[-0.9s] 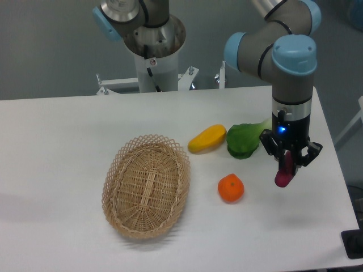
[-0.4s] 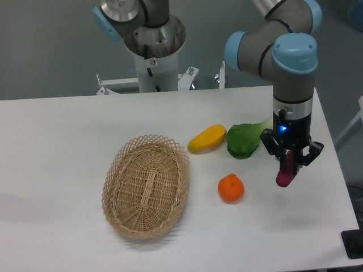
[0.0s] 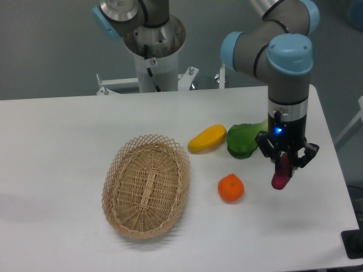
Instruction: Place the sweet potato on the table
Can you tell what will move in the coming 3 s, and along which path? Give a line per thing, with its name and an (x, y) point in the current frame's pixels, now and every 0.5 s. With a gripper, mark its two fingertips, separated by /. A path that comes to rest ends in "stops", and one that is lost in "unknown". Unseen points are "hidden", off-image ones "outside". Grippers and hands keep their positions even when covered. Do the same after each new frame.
purple sweet potato: (282, 172) (250, 196) (221, 222) (215, 223) (210, 224) stops
gripper: (292, 173)/(280, 169) (257, 194)/(246, 192) (229, 221)/(218, 220) (221, 224)/(211, 222) (218, 222)/(208, 220) (216, 223)/(204, 220) (227, 223)/(196, 216)

